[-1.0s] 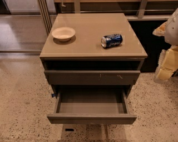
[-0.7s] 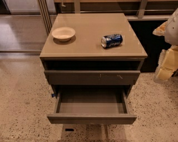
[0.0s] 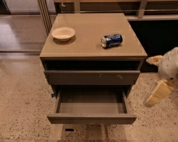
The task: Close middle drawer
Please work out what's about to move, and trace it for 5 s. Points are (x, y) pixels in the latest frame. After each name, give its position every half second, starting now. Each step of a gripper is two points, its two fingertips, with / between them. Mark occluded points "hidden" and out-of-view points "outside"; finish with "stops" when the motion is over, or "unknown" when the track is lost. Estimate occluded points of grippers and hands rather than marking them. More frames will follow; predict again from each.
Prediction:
grey drawer: (92, 106) (92, 106) (92, 106) (92, 106) (92, 106) (92, 106) (92, 106) (92, 106) (92, 106) (92, 105) (91, 102)
robot gripper: (147, 60)/(146, 105) (135, 80)/(129, 114) (131, 87)/(127, 104) (128, 94)/(128, 98) (128, 96)/(128, 98) (123, 109)/(123, 111) (118, 118)/(118, 120) (116, 119)/(116, 120) (115, 119)/(115, 121) (114, 119)/(114, 120) (111, 116)/(111, 117)

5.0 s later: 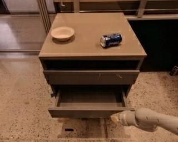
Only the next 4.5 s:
grey drawer: (91, 102) (92, 100) (92, 97) (92, 94) stops
robot gripper: (111, 116)/(111, 117) (110, 111)/(110, 112) (110, 106)/(110, 108) (110, 103)/(110, 104) (109, 98)/(109, 99) (109, 98)/(109, 99) (111, 101)/(111, 102) (112, 108)/(112, 109) (112, 109)/(111, 110) (113, 107)/(109, 113)

